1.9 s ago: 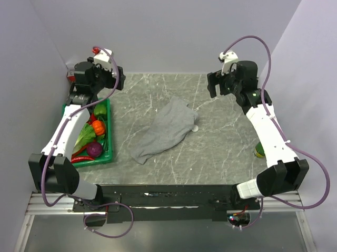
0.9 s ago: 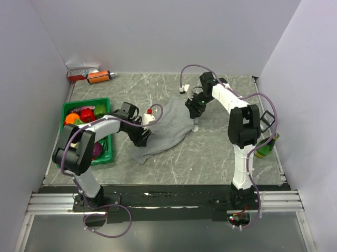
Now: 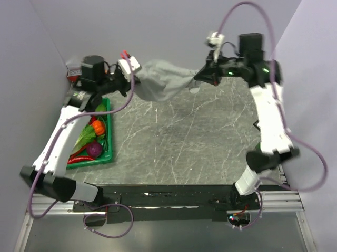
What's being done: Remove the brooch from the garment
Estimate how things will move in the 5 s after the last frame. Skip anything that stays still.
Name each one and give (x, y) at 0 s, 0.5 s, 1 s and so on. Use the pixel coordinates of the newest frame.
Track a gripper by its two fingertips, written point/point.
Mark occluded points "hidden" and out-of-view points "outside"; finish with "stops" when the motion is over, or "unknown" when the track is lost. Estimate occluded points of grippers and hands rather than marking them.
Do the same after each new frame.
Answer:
gray garment: (162, 80) (176, 98) (175, 116) (174, 125) (171, 123) (163, 116) (160, 119) (161, 118) (162, 116) (171, 87) (170, 108)
round brooch: (194, 89) (194, 74) (185, 95) hidden hidden hidden hidden hidden hidden hidden hidden
robot's left gripper: (140, 80)/(140, 80) (138, 65)/(149, 75) (147, 102)/(156, 109) (172, 114)/(179, 119) (172, 111)/(172, 111) (134, 91)/(135, 91) (145, 106)/(151, 112) (148, 129)/(151, 135) (152, 120)/(152, 120) (107, 44)/(107, 44) (114, 104)/(114, 104)
robot's right gripper: (194, 78)/(194, 78) (194, 55)/(197, 54) (201, 93)/(207, 93) (199, 129)/(205, 124) (191, 127)/(192, 126) (208, 113)/(208, 113) (206, 118)/(206, 118) (204, 116)/(204, 116) (205, 114)/(205, 114) (233, 56)/(233, 56) (235, 90)/(235, 90)

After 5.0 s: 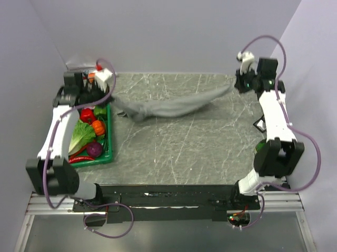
gray garment: (170, 106) (171, 125) (171, 125) (171, 125) (171, 125) (165, 113) (162, 102) (165, 102) (178, 84) (178, 82) (176, 110)
robot's left gripper: (114, 99)/(114, 99) (112, 113)/(121, 117) (116, 108)/(125, 109) (116, 112)/(123, 113) (124, 116)/(124, 116) (111, 63)/(111, 63) (97, 38)/(97, 38) (101, 68)/(101, 68) (106, 39)/(106, 39) (102, 54)/(102, 54) (112, 138)/(118, 149)
robot's right gripper: (235, 86)/(235, 86) (227, 121)/(227, 121) (225, 113)/(225, 113) (225, 112)/(225, 112) (225, 111)/(225, 111) (234, 83)/(234, 83) (249, 57)/(249, 57) (243, 86)/(243, 86) (254, 52)/(254, 52) (256, 67)/(256, 67) (229, 149)/(233, 145)

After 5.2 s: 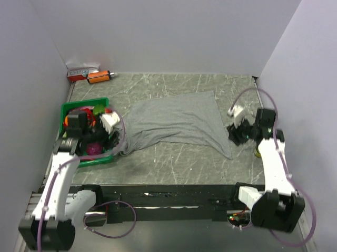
robot's left gripper: (111, 128)/(119, 139) (116, 108)/(123, 112) (147, 126)/(151, 130) (145, 128)/(148, 131) (145, 133)/(147, 135) (147, 134)/(147, 134) (147, 161)/(149, 166) (143, 124)/(148, 128) (154, 132)/(156, 134) (156, 139)/(159, 141) (154, 139)/(157, 143)
robot's right gripper: (229, 138)/(235, 132) (224, 120)/(229, 113) (217, 130)/(222, 124) (215, 122)/(220, 116) (212, 117)/(216, 111) (209, 115)/(214, 110) (209, 115)/(214, 110) (209, 114)/(214, 109) (204, 121)/(210, 116) (202, 131)/(208, 127) (201, 132)/(207, 129)

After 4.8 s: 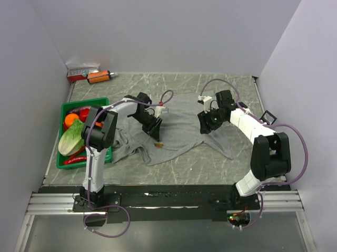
robot's left gripper: (157, 139)/(159, 141) (158, 134)/(161, 142) (159, 138)/(161, 148) (160, 141)/(161, 146) (162, 138)/(162, 139) (159, 136)/(159, 136) (158, 135)/(158, 135) (157, 139)/(157, 139) (159, 138)/(159, 138) stops
robot's right gripper: (201, 132)/(207, 128) (200, 133)/(206, 129) (200, 133)/(205, 129) (200, 133)/(205, 129) (195, 130)/(200, 127) (175, 135)/(178, 131) (163, 140)/(167, 135) (161, 152)/(164, 148) (161, 148)/(162, 144) (160, 146)/(161, 144) (158, 143)/(160, 140)

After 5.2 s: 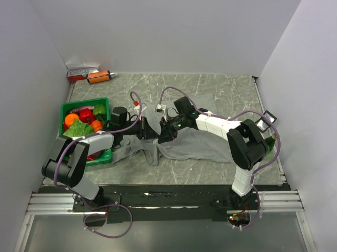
round brooch: (156, 141) (157, 135) (160, 127) (160, 126) (159, 125) (155, 125) (149, 125) (147, 127) (146, 129) (146, 131) (147, 133)
robot's left gripper: (160, 136)/(160, 136) (153, 134)/(157, 135) (152, 134)/(156, 134) (160, 134)/(160, 134) (156, 131)/(156, 131) (146, 114)/(149, 116) (140, 117)/(143, 119) (143, 121)/(145, 122) (146, 126)/(147, 127) (147, 127)/(147, 128) (148, 129)/(148, 129)
robot's right gripper: (158, 142)/(159, 141) (163, 138)/(163, 138) (162, 128)/(162, 128) (161, 127)/(161, 127) (164, 124)/(164, 124) (158, 126)/(158, 126) (151, 125)/(151, 125) (149, 128)/(149, 128) (149, 130)/(149, 130) stops

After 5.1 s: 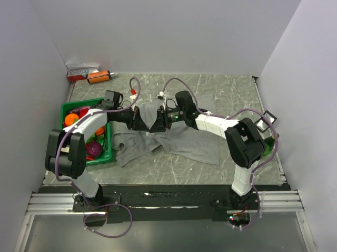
robot's right gripper: (149, 131)/(150, 129) (149, 132)/(150, 129) (148, 136)/(149, 133) (151, 137)/(151, 137) (149, 140)/(150, 137) (150, 135)/(150, 135) (148, 136)/(150, 131) (146, 134)/(147, 130) (147, 133)/(147, 132) (147, 131)/(147, 130) (150, 129)/(150, 128)

